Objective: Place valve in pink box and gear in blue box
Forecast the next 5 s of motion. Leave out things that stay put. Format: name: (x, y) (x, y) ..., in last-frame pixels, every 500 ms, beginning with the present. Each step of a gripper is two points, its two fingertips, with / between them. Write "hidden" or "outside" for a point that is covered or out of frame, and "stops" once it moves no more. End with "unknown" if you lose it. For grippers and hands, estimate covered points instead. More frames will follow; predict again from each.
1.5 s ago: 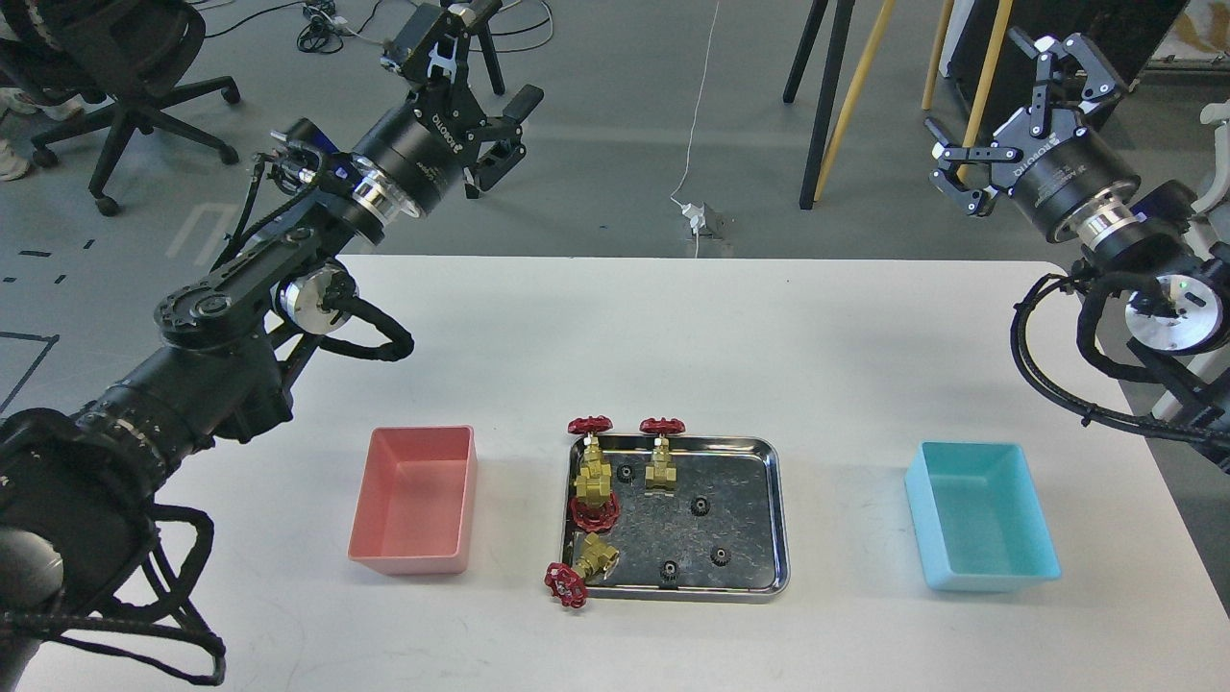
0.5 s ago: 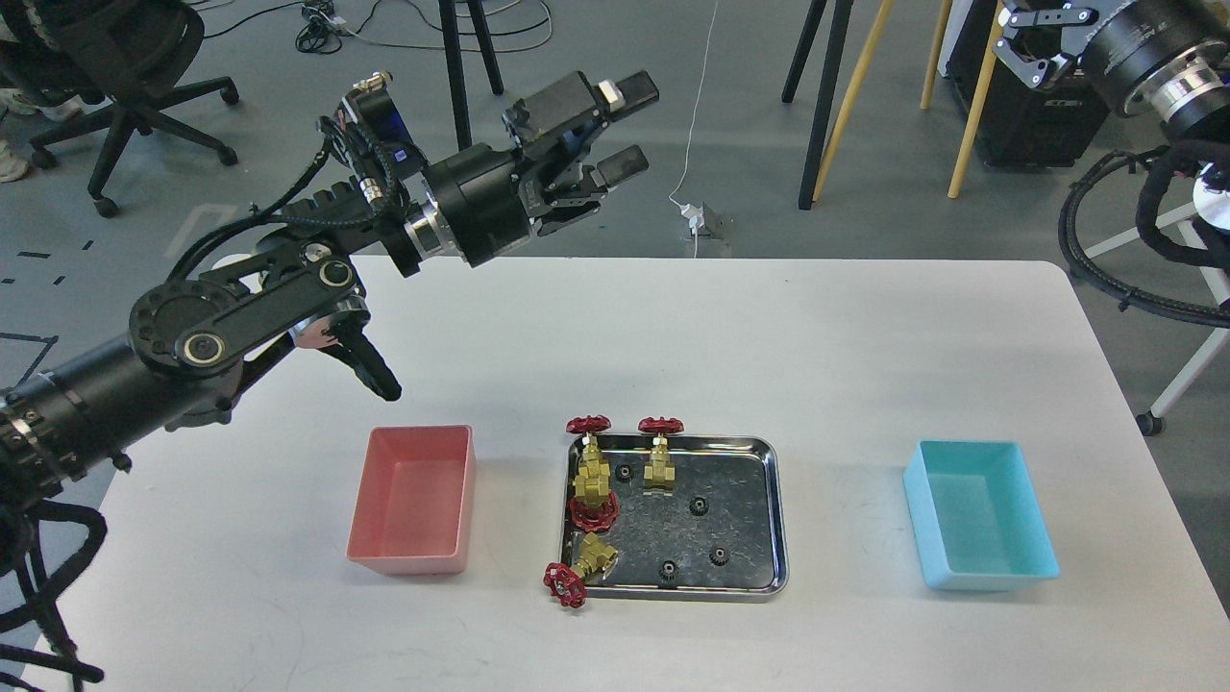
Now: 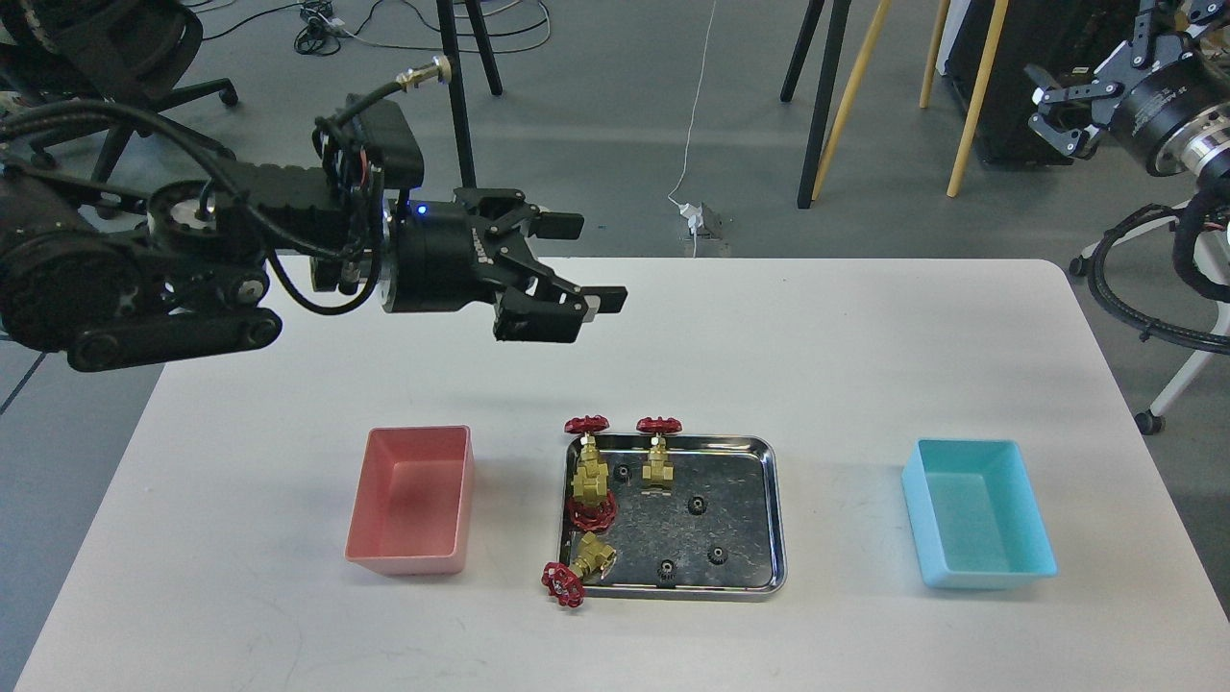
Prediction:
brass valve with red handwheel: (594, 504) (594, 504) (594, 504) (594, 504) (594, 504) (594, 504) (590, 494) (567, 440) (473, 421) (414, 464) (423, 471)
robot's left gripper: (608, 304)/(566, 238) (564, 472)/(543, 398) (607, 524)/(589, 451) (604, 514)/(586, 451) (601, 508)/(589, 463) (600, 499)/(593, 473) (597, 493)/(593, 479) (589, 451)/(586, 438) (461, 404)/(456, 392) (420, 458)/(414, 446) (423, 475)/(402, 433)
robot's right gripper: outside/(1028, 62) outside/(996, 69) outside/(1017, 83) (1096, 13)/(1021, 98) (1095, 27)/(1022, 111) (1095, 27)/(1022, 111) (1096, 29)/(1022, 113) (1095, 31)/(1022, 114) (1093, 23)/(1019, 107) (1088, 29)/(1015, 112) (1091, 33)/(1019, 116)

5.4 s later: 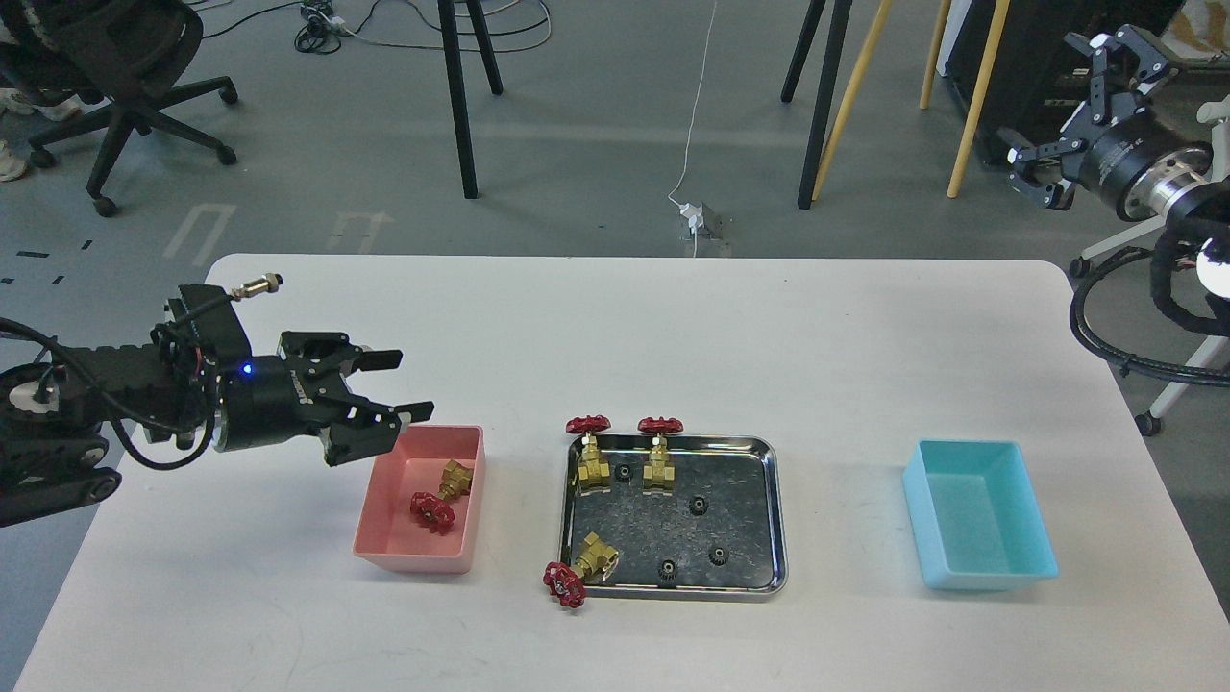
small black gear: (719, 556) (719, 556) (719, 556) (719, 556) (719, 556) hidden hidden hidden (713, 559) (767, 509) (952, 436)
robot's left gripper: (420, 429)/(391, 380) (462, 69)/(438, 112) outside outside/(591, 14) outside/(605, 43) outside/(607, 58) outside/(609, 68) outside/(608, 81) (541, 7)/(606, 89) (542, 10)/(607, 91) (568, 25)/(632, 106)
robot's right gripper: (1069, 37)/(1003, 122) (848, 96)/(870, 167) (720, 331)/(782, 309) (709, 502)/(749, 449) (731, 551)/(761, 508) (698, 561)/(725, 521) (703, 560)/(729, 522) (696, 562)/(716, 532) (705, 554)/(713, 543) (749, 474)/(757, 464) (959, 424)/(970, 417)

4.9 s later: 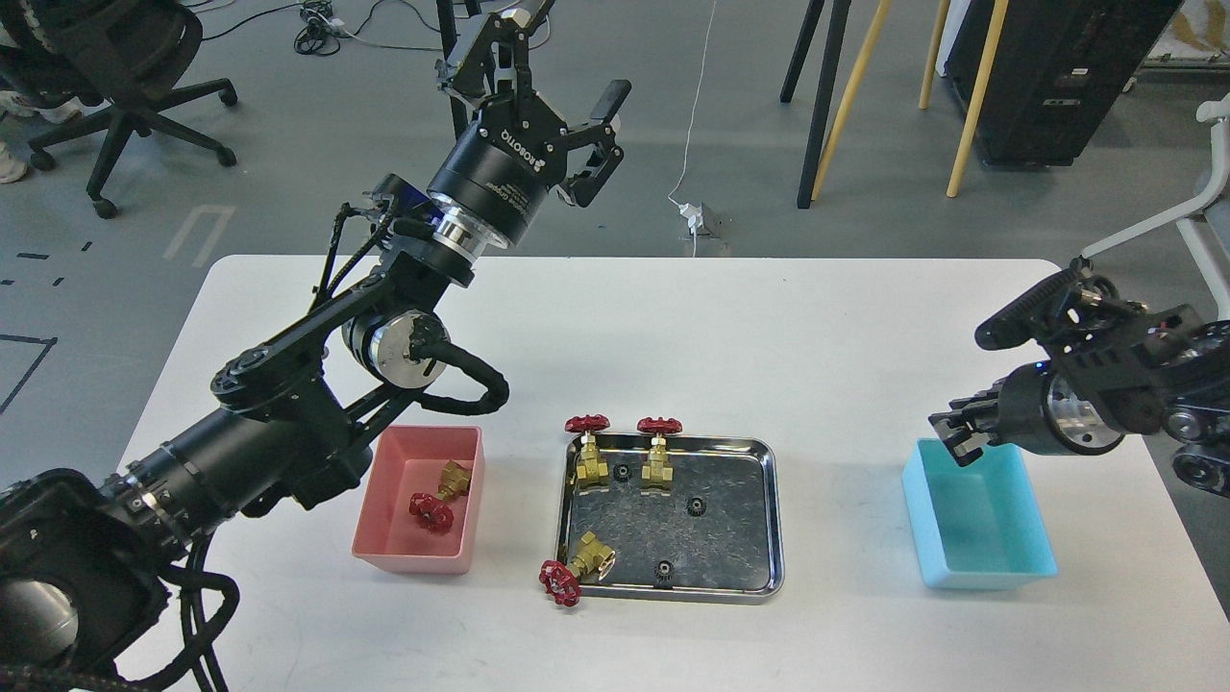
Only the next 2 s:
small black gear: (944, 429) (990, 471) hidden hidden hidden
robot's left gripper: (562, 21)/(627, 102) (570, 37)/(634, 117) (553, 9)/(617, 92) outside/(565, 89) outside/(472, 50)
robot's right gripper: (932, 422)/(943, 415) (971, 470)/(1008, 447) (948, 396)/(1007, 379) (1110, 30)/(1085, 126) (1042, 47)/(962, 125)

